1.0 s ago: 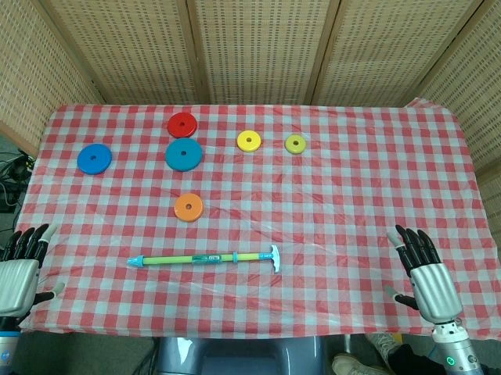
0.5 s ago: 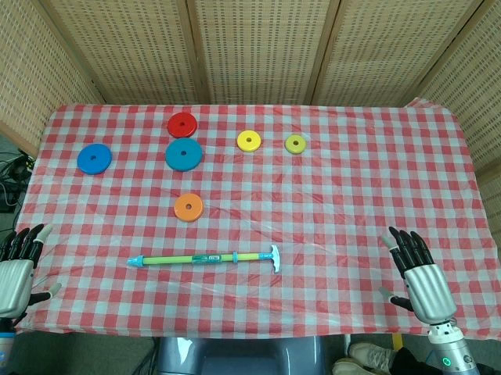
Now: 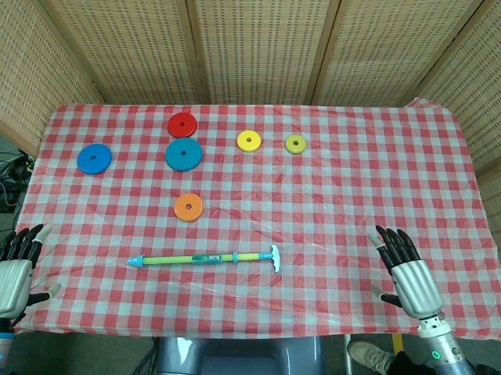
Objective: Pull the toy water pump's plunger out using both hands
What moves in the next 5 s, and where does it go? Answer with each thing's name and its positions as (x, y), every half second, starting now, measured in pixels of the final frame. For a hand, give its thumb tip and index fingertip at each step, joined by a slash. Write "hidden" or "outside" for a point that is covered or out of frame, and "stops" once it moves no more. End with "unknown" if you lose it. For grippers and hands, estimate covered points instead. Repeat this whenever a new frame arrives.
green and blue toy water pump: (205, 259) (205, 259) (205, 259) (205, 259) (205, 259) (204, 259) (203, 253) (213, 220) (219, 202) (222, 191) (225, 191)
left robot hand: (60, 284)/(51, 225) (58, 282)/(47, 223) (61, 283)/(50, 224) (62, 282)/(52, 224) (63, 280)/(52, 223) (62, 280)/(52, 222) (64, 277)/(52, 220) (79, 257)/(69, 202) (122, 222)/(121, 178) (153, 206)/(156, 173) (170, 197)/(172, 174)
right robot hand: (371, 287)/(369, 235) (312, 266)/(303, 215) (273, 266)/(268, 232) (261, 263)/(254, 242) (256, 260)/(252, 244) (261, 260)/(259, 248) (262, 251)/(260, 239) (273, 224)/(271, 212) (279, 208)/(278, 196) (283, 199)/(282, 186) (287, 200)/(286, 188)

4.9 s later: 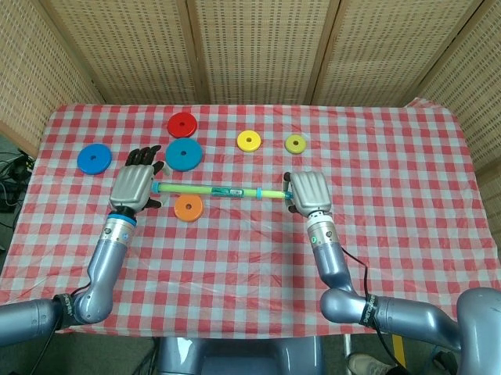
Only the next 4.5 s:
green and blue toy water pump: (225, 191) (228, 192) (230, 194) (231, 194) (230, 196) (230, 195) (235, 190) (244, 188) (253, 202) (258, 203)
left robot hand: (168, 197)/(171, 173) (176, 198)/(178, 178) (179, 199)/(180, 183) (178, 200)/(179, 185) (167, 206)/(168, 191) (155, 210)/(154, 195) (144, 209)/(142, 195) (145, 207)/(143, 193) (149, 213)/(150, 177) (143, 223)/(146, 177)
right robot hand: (287, 200)/(285, 187) (290, 202)/(289, 189) (292, 202)/(291, 190) (296, 201)/(295, 189) (302, 198)/(301, 187) (315, 192)/(315, 181) (337, 185)/(337, 173) (353, 183)/(354, 171) (360, 201)/(367, 169) (361, 204)/(368, 157)

